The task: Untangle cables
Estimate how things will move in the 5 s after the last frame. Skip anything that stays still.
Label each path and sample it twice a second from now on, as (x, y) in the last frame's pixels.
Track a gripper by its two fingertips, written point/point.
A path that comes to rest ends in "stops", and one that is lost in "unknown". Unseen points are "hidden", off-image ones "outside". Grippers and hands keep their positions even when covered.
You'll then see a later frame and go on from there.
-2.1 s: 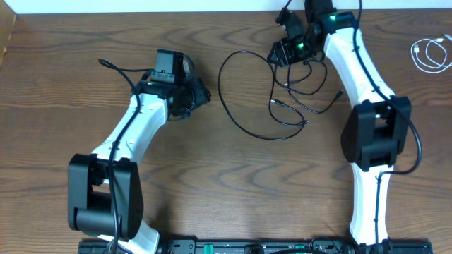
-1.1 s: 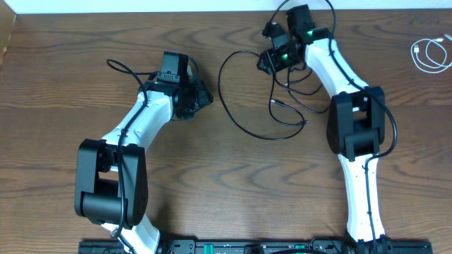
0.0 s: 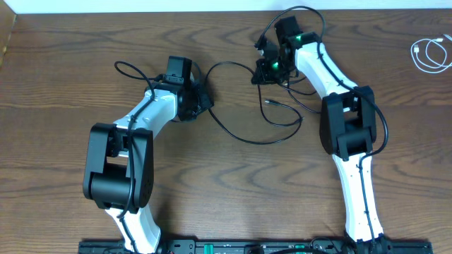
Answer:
long black cable: (253, 105) (263, 79) (321, 32) (392, 51) (399, 58) (399, 62) (399, 64) (399, 65) (395, 68) (390, 71) (377, 62)
short black cable: (305, 82) (305, 82) (306, 80) (319, 80) (319, 80) (319, 80) (319, 80) (319, 80) (303, 86) (287, 93) (268, 96)
robot's left gripper: (201, 109)/(213, 102) (201, 110)/(212, 103) (201, 110)/(213, 104) (201, 111)/(212, 105) (215, 109)/(229, 103) (267, 67)/(289, 68) (285, 74)/(304, 80) (293, 75)/(312, 82) (292, 77)/(304, 81) (277, 93)/(278, 93) (242, 98)/(244, 98)
robot's right gripper: (253, 81)/(253, 81) (270, 37)/(270, 37) outside outside outside outside outside outside outside outside outside

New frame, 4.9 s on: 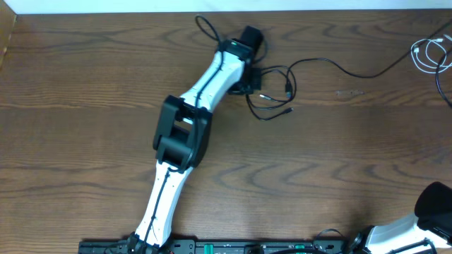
long black cable: (385, 69) (346, 34) (381, 42) (388, 74) (388, 78) (387, 78) (384, 79) (382, 79) (382, 80) (383, 81) (381, 86)
short black cable: (270, 93) (259, 108) (259, 108) (259, 108) (259, 108) (261, 110) (264, 115) (267, 119) (267, 123) stops
robot's left gripper: (247, 92)/(248, 92) (237, 106)/(238, 106) (237, 107)/(238, 106) (237, 107)/(238, 106) (237, 106)/(238, 106) (237, 106)/(238, 106) (244, 109)/(245, 109) (249, 112)/(250, 113) (253, 116)/(253, 116) (250, 112)/(251, 112) (250, 112)/(251, 112)
robot's right gripper: outside outside outside outside outside (394, 28)/(424, 38) (313, 54)/(337, 48) (312, 65)/(331, 55) (312, 71)/(327, 62) (310, 76)/(323, 67) (313, 76)/(313, 76)

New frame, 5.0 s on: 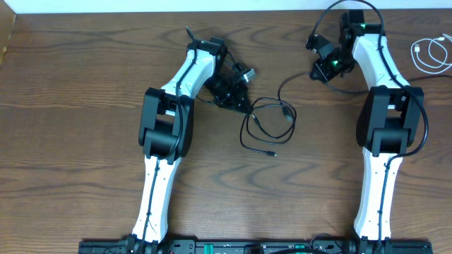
long black cable: (381, 86) (374, 88) (388, 92) (391, 95) (393, 95) (408, 99) (420, 110) (432, 120) (406, 152) (396, 165) (386, 179)
short black cable: (268, 126) (265, 116) (282, 87) (292, 67) (293, 65) (297, 66) stops
robot's right gripper: (313, 76)/(313, 76) (308, 67)/(308, 67) (326, 22)/(326, 22) (332, 21)/(332, 21) (348, 21)/(348, 21) (397, 33)/(397, 33) outside outside outside outside outside

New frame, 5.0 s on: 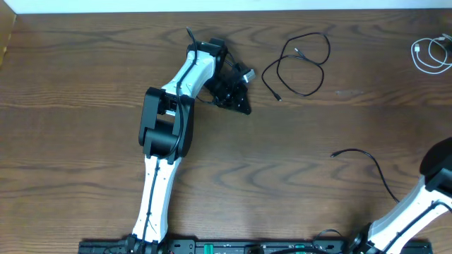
long black cable: (385, 180) (390, 187) (390, 187) (390, 187) (392, 181) (401, 171) (423, 167) (439, 168) (439, 161) stops
robot's left gripper: (249, 112)/(250, 112) (235, 85)/(237, 85) (219, 80)/(222, 80) (214, 77)/(218, 76) (214, 77)/(218, 76) (214, 76)/(218, 76) (214, 76)/(218, 76) (214, 77)/(219, 77) (233, 88)/(241, 88) stops
robot's right gripper: (445, 45)/outside (358, 103)/(384, 110) (347, 130)/(368, 136) (350, 152)/(360, 157) (346, 144)/(357, 152) (373, 119)/(384, 131) (438, 127)/(447, 142) outside outside (430, 98)/outside (435, 107)/outside

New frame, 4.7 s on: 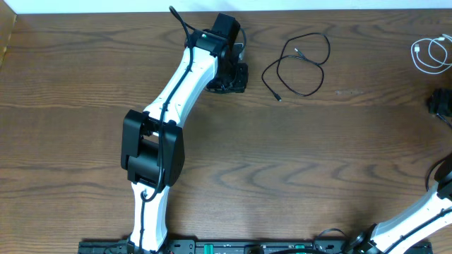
long black cable: (439, 159) (439, 159) (439, 159) (434, 160) (426, 152) (426, 143) stops
robot's left gripper: (236, 89)/(244, 89) (236, 89)/(244, 89) (236, 89)/(244, 89) (236, 88)/(244, 88) (236, 88)/(244, 88) (237, 85)/(245, 85) (233, 82)/(243, 82) (204, 83)/(215, 81) stops
robot's right gripper: (432, 100)/outside (437, 109)/outside (445, 127)/outside outside outside outside outside (331, 35)/(353, 37) (296, 59)/(314, 50) (307, 62)/(322, 54) (304, 60)/(317, 53)

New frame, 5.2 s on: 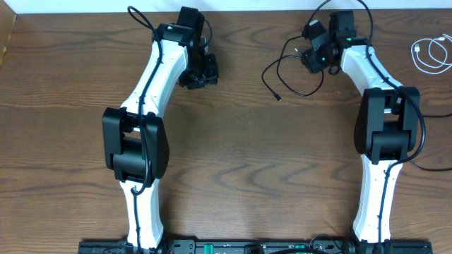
short black cable: (297, 66) (296, 70) (295, 75) (353, 60) (386, 78) (420, 95) (428, 106) stops
robot's left gripper: (205, 84)/(216, 82) (205, 84)/(216, 82) (205, 84)/(216, 82) (205, 83)/(216, 81) (205, 81)/(217, 79) (206, 80)/(217, 77) (204, 80)/(219, 77) (197, 81)/(226, 75) stops
robot's right gripper: (303, 62)/(315, 55) (302, 64)/(307, 62) (308, 78)/(308, 78) (395, 26)/(395, 26) outside outside outside (373, 69)/(405, 78) (360, 99)/(400, 104) (365, 101)/(408, 98) (359, 115)/(407, 111)

